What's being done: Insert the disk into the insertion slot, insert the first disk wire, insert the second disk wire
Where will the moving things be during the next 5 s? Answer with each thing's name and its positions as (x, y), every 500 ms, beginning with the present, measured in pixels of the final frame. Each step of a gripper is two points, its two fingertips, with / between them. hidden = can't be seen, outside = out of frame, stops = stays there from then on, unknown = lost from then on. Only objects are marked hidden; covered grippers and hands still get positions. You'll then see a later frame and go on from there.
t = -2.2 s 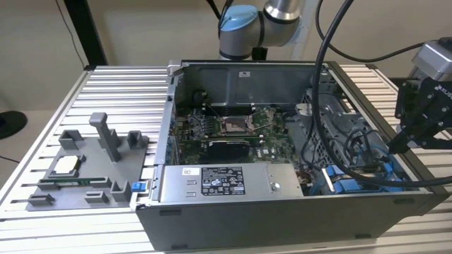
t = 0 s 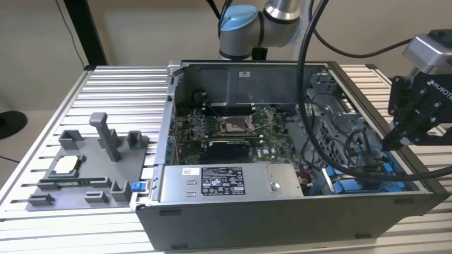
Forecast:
gripper: (389, 144)/(389, 144) (386, 144)/(386, 144) (382, 144)/(382, 144) (377, 144)/(377, 144) (373, 144)/(373, 144) (371, 145)/(371, 145) (372, 147)/(372, 147) (371, 151)/(371, 151) (371, 153)/(371, 153) stops

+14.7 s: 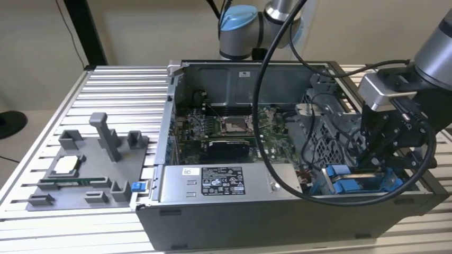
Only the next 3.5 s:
gripper: (364, 163)/(364, 163) (363, 165)/(363, 165) (362, 166)/(362, 166) (352, 143)/(379, 186) (356, 137)/(385, 180) (362, 128)/(393, 171) (368, 119)/(401, 162) (368, 117)/(403, 161)

